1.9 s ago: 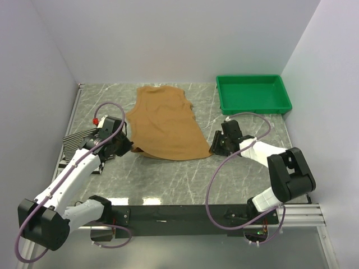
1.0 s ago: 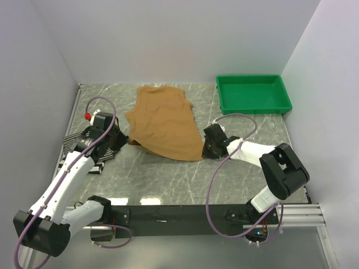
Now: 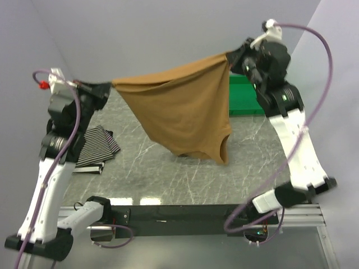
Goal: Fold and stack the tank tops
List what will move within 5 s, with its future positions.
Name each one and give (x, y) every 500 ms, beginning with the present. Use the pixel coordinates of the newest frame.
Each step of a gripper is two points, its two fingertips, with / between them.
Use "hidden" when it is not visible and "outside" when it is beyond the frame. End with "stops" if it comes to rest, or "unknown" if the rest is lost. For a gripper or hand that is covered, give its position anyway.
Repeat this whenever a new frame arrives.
brown tank top: (182, 105) (180, 114) (177, 123) (175, 131) (177, 134) stops
robot's left gripper: (111, 83)/(111, 83) (112, 30)/(112, 30) (120, 94)/(120, 94) (142, 161)/(142, 161) (137, 179)/(143, 172) (127, 131)/(131, 125) (133, 120)/(137, 115) (135, 118)/(139, 113) (138, 122)/(143, 117) (138, 123)/(141, 120) (140, 123)/(144, 121)
robot's right gripper: (228, 53)/(228, 53) (219, 21)/(219, 21) (216, 90)/(216, 90) (221, 155)/(221, 155) (226, 160)/(231, 162) (167, 154)/(172, 153) (141, 174)/(145, 172) (142, 178)/(144, 177) (157, 177)/(157, 177) stops

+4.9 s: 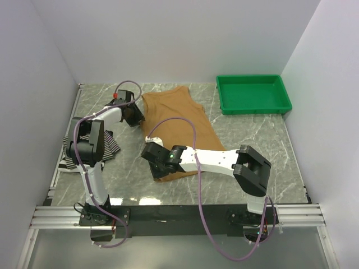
brown tank top: (179, 134) (179, 134) (172, 136) (172, 135) (177, 134) (178, 134) (178, 134) (178, 134) (178, 135) (174, 137) (169, 138)
robot's left gripper: (140, 124)/(144, 120) (139, 122)/(139, 122) (128, 120)/(128, 120) (137, 109)/(137, 109) (157, 111)/(157, 111) (159, 114)/(159, 114) (162, 112)/(162, 112) (160, 113)/(166, 109) (153, 105)/(154, 105) (153, 111)/(154, 111) (155, 107)/(161, 105)
robot's right gripper: (155, 176)/(155, 176) (156, 178)/(156, 178) (143, 184)/(143, 184) (157, 171)/(157, 171) (172, 177)/(172, 177) (177, 176)/(177, 176) (180, 175)/(180, 175) (179, 166)/(183, 166) (170, 171)/(172, 170) (156, 180)/(158, 180) (137, 174)/(138, 173)

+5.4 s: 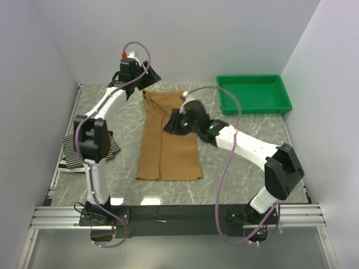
robot's left gripper: (151, 84)/(161, 79) (172, 125)/(180, 122) (192, 155)/(200, 154) (198, 169)/(207, 169) (202, 176)/(203, 176) (196, 176)/(196, 176) (195, 177)/(197, 178) (195, 176)/(202, 177) (195, 177)/(203, 178) (194, 180)/(201, 181) (197, 184)/(200, 185)
robot's right gripper: (163, 130)/(168, 130) (197, 120)/(201, 121) (194, 119)/(199, 120) (194, 122)/(196, 123) (194, 122)/(195, 122) (194, 119)/(198, 120) (192, 118)/(196, 120) (193, 119)/(193, 119) (197, 122)/(197, 122) (198, 126)/(198, 126) (199, 128)/(199, 128)

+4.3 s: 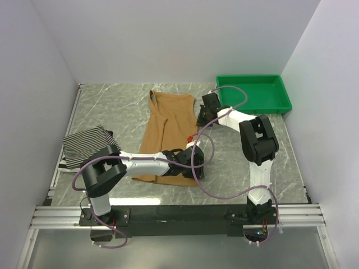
robot's left gripper: (197, 176)/(203, 177) (195, 184)/(202, 185) (198, 184)/(198, 184) (186, 176)/(186, 176) (169, 176)/(169, 176) (157, 179)/(157, 179) (156, 184)/(156, 184) (154, 183)/(157, 183) (154, 161)/(160, 160) (169, 150)/(176, 148) (175, 157)/(180, 157)
robot's right gripper: (198, 125)/(198, 125) (199, 128)/(199, 128) (200, 129)/(200, 129) (199, 119)/(199, 119) (180, 117)/(180, 117) (176, 119)/(176, 119) (171, 120)/(171, 120) (168, 123)/(174, 123) (175, 108)/(182, 108) (196, 96)/(203, 97) (191, 101)/(197, 102)

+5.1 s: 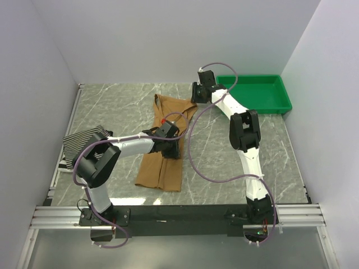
brown tank top: (167, 144) (167, 145) (169, 150) (170, 155) (169, 157) stops
robot's left gripper: (176, 158)/(180, 157) (177, 159)/(181, 158) (177, 163)/(181, 163) (179, 170)/(182, 171) (177, 173)/(180, 174) (173, 174)/(177, 175) (173, 175)/(177, 175) (173, 175)/(177, 175) (173, 175)/(177, 175) (171, 170)/(176, 170) (148, 127)/(151, 124)
robot's right gripper: (192, 101)/(196, 102) (191, 105)/(197, 105) (197, 109)/(197, 109) (201, 106)/(201, 106) (195, 106)/(200, 107) (198, 114)/(203, 114) (204, 118)/(205, 118) (199, 124)/(199, 124) (193, 120)/(193, 120) (192, 118)/(192, 118) (183, 112)/(185, 112)

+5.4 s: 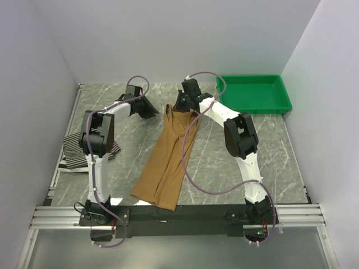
robot's left gripper: (156, 115)/(158, 112) (164, 111)/(167, 108) (169, 109)/(172, 107) (170, 107)/(173, 105) (171, 108)/(174, 106) (173, 107)/(178, 105) (172, 107)/(177, 105) (172, 107)/(177, 105) (172, 107)/(177, 106) (172, 107)/(177, 105) (171, 104)/(175, 102)
robot's right gripper: (173, 110)/(173, 110) (173, 108)/(173, 108) (170, 109)/(170, 109) (171, 106)/(172, 107) (178, 100)/(179, 102) (185, 93)/(185, 94) (204, 109)/(204, 109) (200, 117)/(200, 117) (197, 113)/(197, 113) (192, 113)/(192, 113) (190, 108)/(190, 108)

